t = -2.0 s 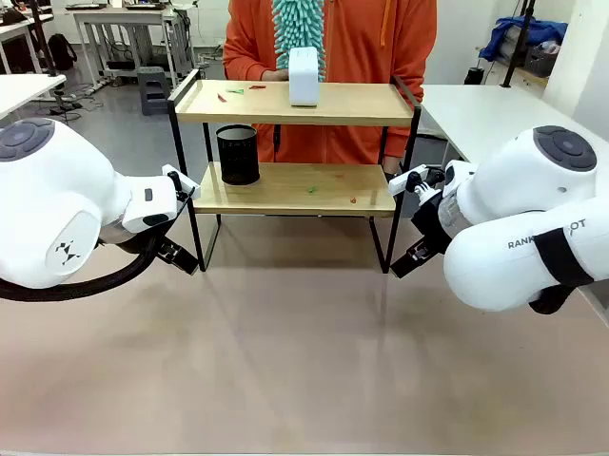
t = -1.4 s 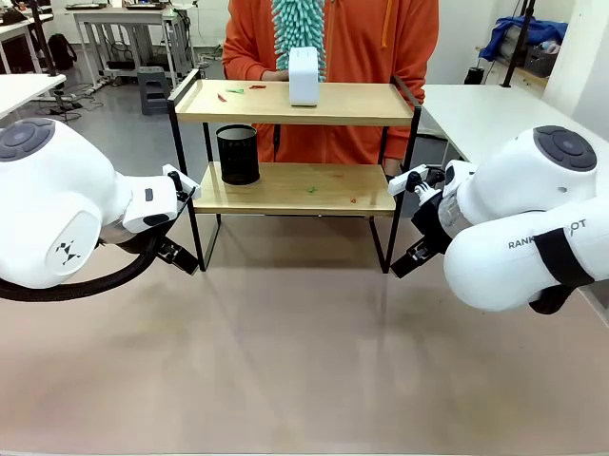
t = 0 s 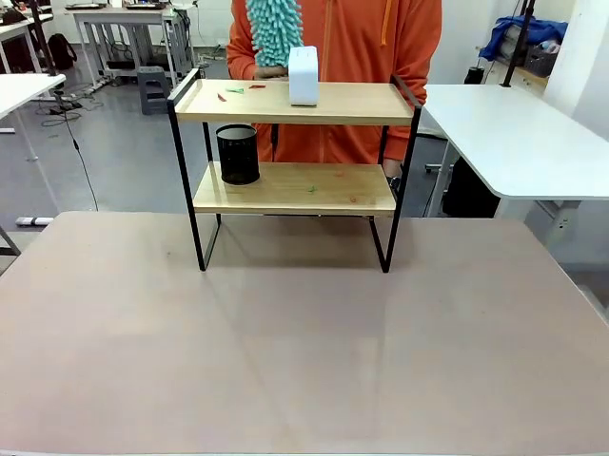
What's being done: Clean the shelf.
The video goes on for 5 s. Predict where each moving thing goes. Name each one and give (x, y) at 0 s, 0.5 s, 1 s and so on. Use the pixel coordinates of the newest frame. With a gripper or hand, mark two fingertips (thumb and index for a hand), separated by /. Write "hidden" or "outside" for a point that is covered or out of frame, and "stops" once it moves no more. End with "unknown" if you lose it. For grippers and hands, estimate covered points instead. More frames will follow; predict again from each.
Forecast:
turquoise microfiber duster: (273, 11) (159, 32) (116, 80) (116, 91) (114, 91) (114, 90) (114, 89) (115, 89) (115, 91) (95, 77) (27, 105)
hand on the left: (277, 66)/(287, 71) (227, 65)/(227, 78) (188, 62)/(185, 82) (186, 66)/(180, 88) (184, 67)/(178, 89) (184, 67)/(178, 88) (184, 67)/(178, 88) (184, 67)/(179, 88) (184, 67)/(179, 88) outside (204, 185)/(199, 197)
hand on the right: (385, 193)/(390, 206) (385, 193)/(390, 206) (385, 194)/(390, 207) (385, 194)/(390, 207) (385, 194)/(390, 207) (385, 194)/(390, 207) (385, 194)/(390, 207) (385, 194)/(390, 207) (385, 193)/(389, 206) outside (355, 181)/(360, 195)
robot's left gripper: outside outside outside outside (15, 70)/(12, 125) (71, 61)/(71, 116) (84, 62)/(88, 111) (91, 72)/(94, 108) (96, 89)/(97, 96) (72, 80)/(73, 88) outside

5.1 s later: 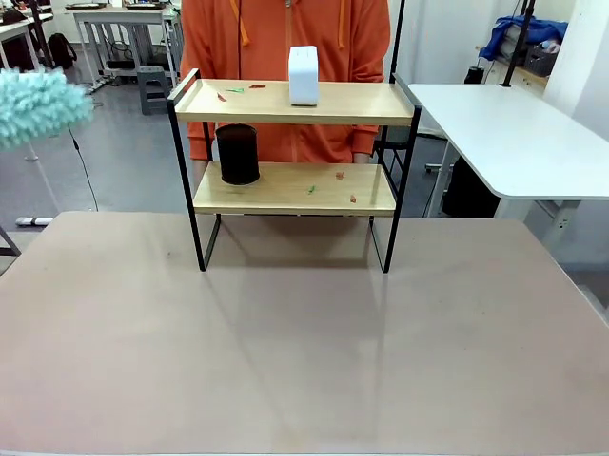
turquoise microfiber duster: (11, 113) (13, 138) (14, 163) (15, 179) (14, 177) (14, 79) (38, 18) (78, 25) (114, 35) (145, 53) (176, 70)
white digital clock: (304, 76) (304, 76) (304, 76) (307, 70) (338, 37) (337, 11) (324, 7) (323, 9) (328, 10) (340, 8) (353, 6)
hand on the left: (204, 185)/(199, 197) outside outside outside (270, 160)/(265, 178) outside outside outside outside outside (272, 165)/(266, 181)
hand on the right: (355, 181)/(360, 195) (325, 127)/(348, 128) (296, 73)/(337, 62) (295, 41)/(331, 38) (344, 17)/(341, 22) (350, 0)/(325, 3) (339, 1)/(309, 4) (338, 3)/(307, 3) (342, 4)/(311, 2) (355, 2)/(323, 1) (369, 1)/(334, 0)
robot's left gripper: outside outside outside outside outside outside outside (75, 56)/(70, 62) (83, 51)/(79, 56) (149, 69)/(143, 73) (173, 96)/(166, 98)

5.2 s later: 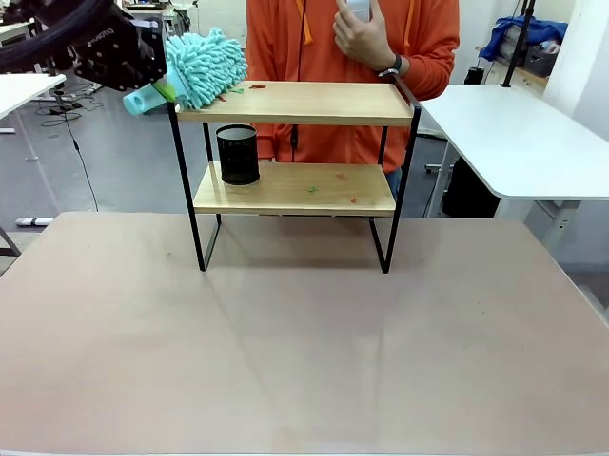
turquoise microfiber duster: (188, 77) (185, 104) (182, 131) (169, 104) (39, 23) (5, 66) (6, 92) (6, 93) (6, 93) (9, 89) (22, 76)
white digital clock: (358, 6) (363, 6) (367, 7) (365, 7) (360, 6) (344, 16) (312, 55) (305, 76) stops
black mesh pen holder: (238, 155) (238, 155) (238, 155) (238, 155) (238, 155) (238, 155) (238, 155) (238, 155) (262, 132) (287, 74) (298, 19)
green paper scrap: (235, 91) (268, 181) (302, 272) (308, 290) stops
short red paper scrap: (222, 98) (265, 184) (307, 271) (316, 288) stops
long red paper scrap: (257, 86) (292, 180) (326, 274) (331, 304) stops
hand on the left: (272, 165)/(266, 181) outside outside (274, 164)/(267, 180) (273, 165)/(267, 181) (270, 165)/(264, 181) (265, 162)/(258, 177) (261, 136)/(236, 144) (273, 114)/(256, 121) (285, 62)/(283, 67) (289, 6)/(292, 5)
hand on the right: (374, 0)/(339, 0) (378, 0)/(343, 0) (383, 0)/(347, 0) (381, 0)/(345, 0) (377, 1)/(341, 0) (352, 0)/(325, 1) (304, 27)/(313, 39) (303, 30)/(314, 40) (344, 116)/(351, 129) (371, 182)/(376, 196) (367, 180)/(373, 195)
robot's left gripper: (175, 100)/(169, 102) (182, 112)/(177, 114) (137, 144)/(135, 147) (101, 122)/(101, 126) outside outside outside outside outside outside outside

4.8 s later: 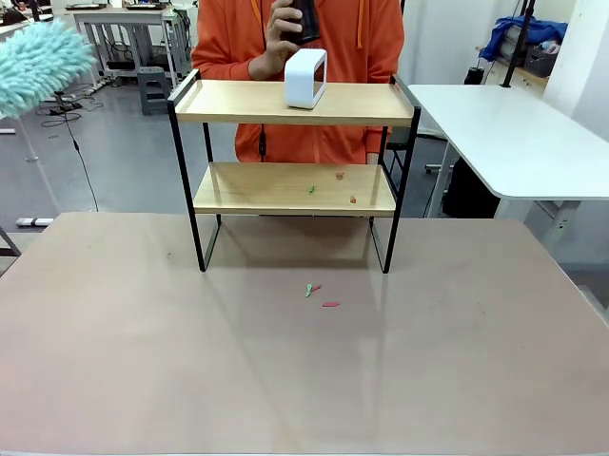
turquoise microfiber duster: (13, 82) (36, 66) (84, 190) (119, 211) (118, 213) (152, 203) (197, 192) (242, 181) (269, 184) (298, 191) (281, 206)
black mesh pen holder: (298, 15) (298, 26) (318, 27) (317, 18) (331, 18) (338, 20) (344, 24) (349, 27) (354, 29) (359, 28) (359, 29)
tiny red paper scrap: (353, 199) (353, 199) (353, 199) (353, 199) (353, 199) (353, 199) (353, 199) (353, 199) (353, 199) (353, 199) (349, 218)
hand on the left: (291, 2)/(293, 1) (285, 12)/(290, 11) (305, 13)/(321, 14) (305, 4)/(318, 3) (317, 3)/(328, 2) (325, 7)/(336, 7) (330, 11)/(342, 11) (335, 15)/(348, 16) (340, 17)/(355, 18) (345, 15)/(360, 16) (345, 16)/(361, 17)
hand on the right: (367, 180)/(373, 195) outside (372, 181)/(377, 196) (380, 188)/(385, 202) (387, 191)/(391, 206) (389, 193)/(393, 209) (390, 196)/(395, 212) (391, 199)/(396, 215) (393, 200)/(397, 215) stops
robot's left gripper: outside outside outside (78, 245)/(74, 245) (52, 251)/(50, 251) (136, 240)/(131, 240) (206, 210)/(200, 211) (221, 212)/(215, 213) (250, 213)/(244, 213) (282, 220)/(276, 220) (272, 244)/(266, 242)

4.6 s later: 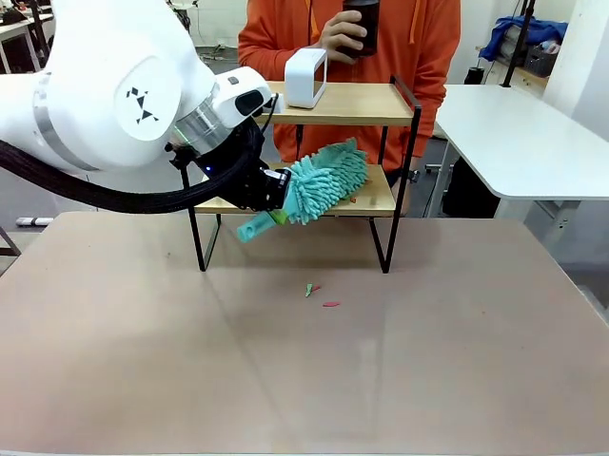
turquoise microfiber duster: (304, 193) (276, 210) (247, 227) (200, 218) (90, 115) (10, 57) (10, 68) (10, 79) (17, 85) (41, 88) (84, 109)
black mesh pen holder: (360, 28) (359, 30) (358, 32) (357, 33) (356, 33) (356, 34) (323, 75) (289, 117) (259, 147) (237, 158) (237, 158)
tiny red paper scrap: (353, 199) (348, 223) (342, 247) (338, 266) stops
hand on the left: (346, 14)/(362, 15) (345, 17)/(360, 18) (344, 19)/(359, 21) (342, 21)/(358, 23) (341, 21)/(357, 23) (341, 22)/(356, 24) (316, 61)/(315, 67) (291, 100)/(273, 110) (271, 129)/(237, 140) (264, 143)/(224, 151) (281, 160)/(262, 159)
robot's left gripper: (285, 223)/(280, 223) (259, 251)/(254, 248) (183, 276)/(179, 272) (153, 250)/(150, 248) outside outside outside outside outside outside outside
robot's right gripper: outside outside outside outside outside outside outside outside outside outside (543, 77)/outside

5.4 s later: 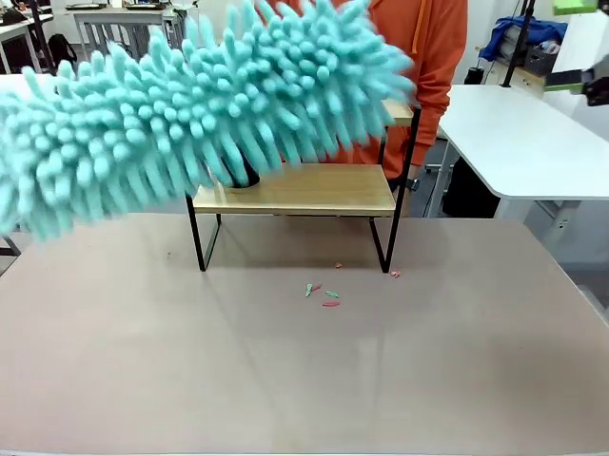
turquoise microfiber duster: (114, 144) (160, 163) (206, 181) (244, 195) (250, 191) (256, 192) (275, 196) (314, 201) (365, 139) (585, 3) (588, 92)
robot's left gripper: outside outside (32, 220)/(43, 227) (50, 205)/(61, 213) (58, 206)/(69, 214) (63, 208)/(74, 216) (59, 201)/(87, 222) (45, 121)/(112, 177) (12, 53)/(61, 111) outside/(4, 79) outside/(3, 79)
robot's right gripper: (536, 84)/(548, 8) (407, 107)/(396, 28) (411, 204)/(391, 139) (418, 217)/(402, 150) (410, 209)/(403, 172) (409, 215)/(404, 189) (409, 210)/(407, 198) (414, 206)/(412, 194) (474, 154)/(476, 139) outside outside

